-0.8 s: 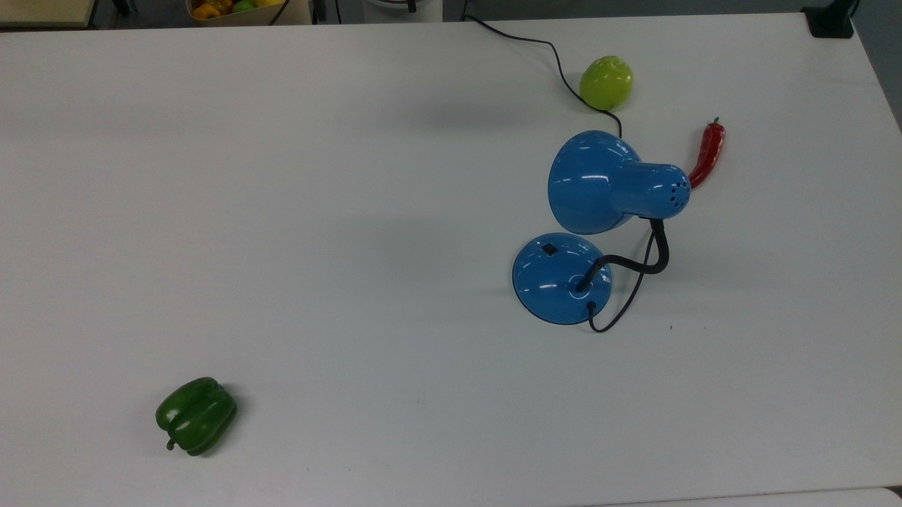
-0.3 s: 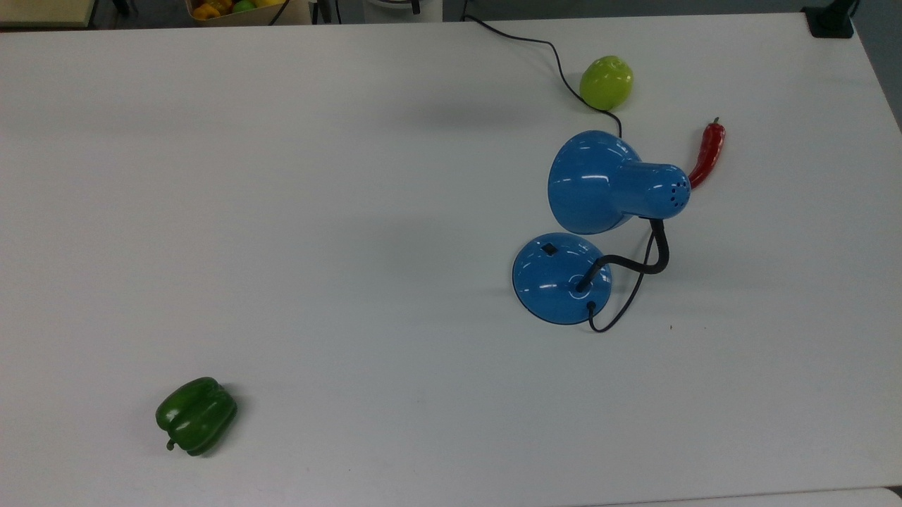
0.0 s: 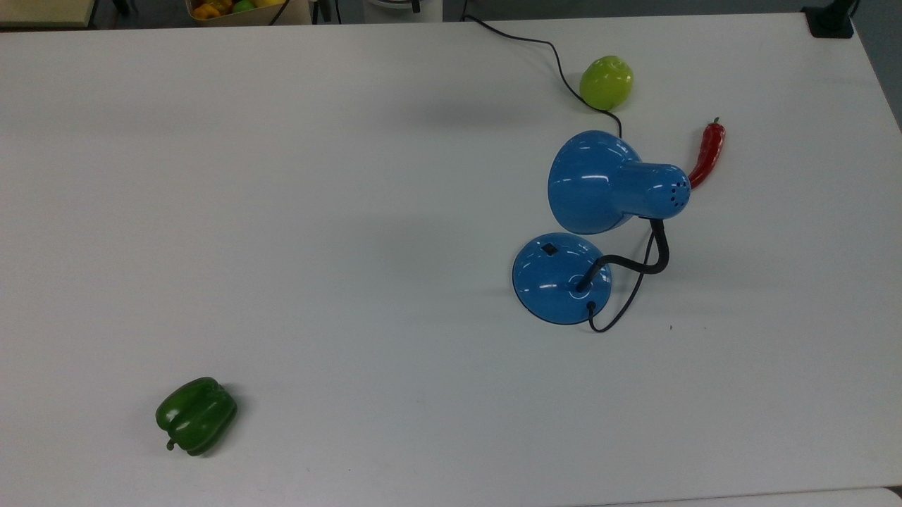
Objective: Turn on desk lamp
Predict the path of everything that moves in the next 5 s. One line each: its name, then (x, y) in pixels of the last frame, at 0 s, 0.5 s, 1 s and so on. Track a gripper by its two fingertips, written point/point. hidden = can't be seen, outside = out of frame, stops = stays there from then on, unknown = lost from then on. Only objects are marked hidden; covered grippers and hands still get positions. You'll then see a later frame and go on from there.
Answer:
gripper: (333, 21)/(412, 14) (340, 25)/(407, 17) (373, 31)/(381, 30) (394, 39)/(395, 39) (417, 81)/(418, 81) (455, 135)/(456, 135) (487, 179)/(488, 179) (514, 213)/(515, 213) (535, 233)/(535, 233) (550, 244)/(551, 244) (551, 251)/(551, 251)

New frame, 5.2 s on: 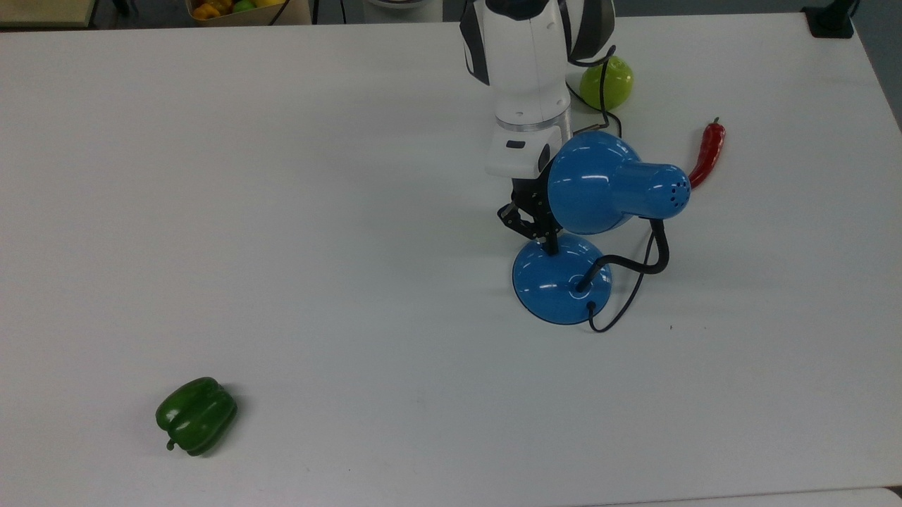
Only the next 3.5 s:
gripper: (551, 251)/(551, 251) (556, 255)/(556, 255) (557, 255)/(558, 255) (534, 216)/(535, 216) (481, 144)/(505, 136) (425, 63)/(493, 51) (401, 12)/(475, 14) (369, 18)/(447, 19)

